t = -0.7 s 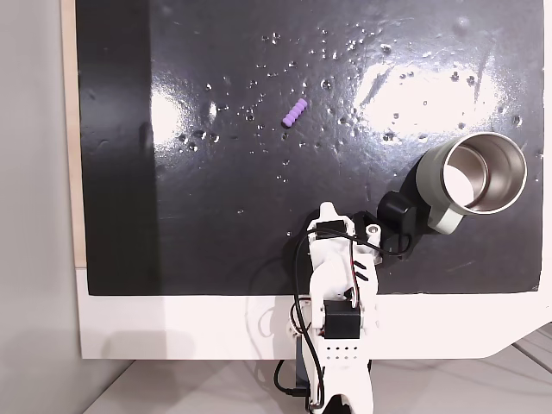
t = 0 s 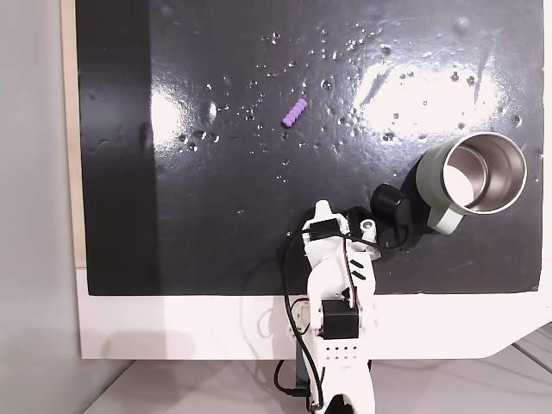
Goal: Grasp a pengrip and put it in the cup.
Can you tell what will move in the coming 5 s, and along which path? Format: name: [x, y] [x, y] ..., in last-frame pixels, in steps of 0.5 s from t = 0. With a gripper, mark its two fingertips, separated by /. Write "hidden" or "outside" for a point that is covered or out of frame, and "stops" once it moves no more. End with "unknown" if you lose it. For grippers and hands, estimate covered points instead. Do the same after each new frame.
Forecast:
purple pen grip: [295, 113] [295, 113] [295, 113] [295, 113] hidden hidden hidden hidden hidden hidden [503, 150]
gripper: [332, 204]/[332, 204] [323, 192]/[323, 192] [314, 158]/[313, 157] [309, 133]/[300, 121] [307, 118]/[289, 101] [307, 121]/[289, 107] [307, 119]/[305, 118] [318, 126]/[317, 125] [442, 151]/[441, 149] [524, 147]/[524, 145] [522, 154]/[521, 153]

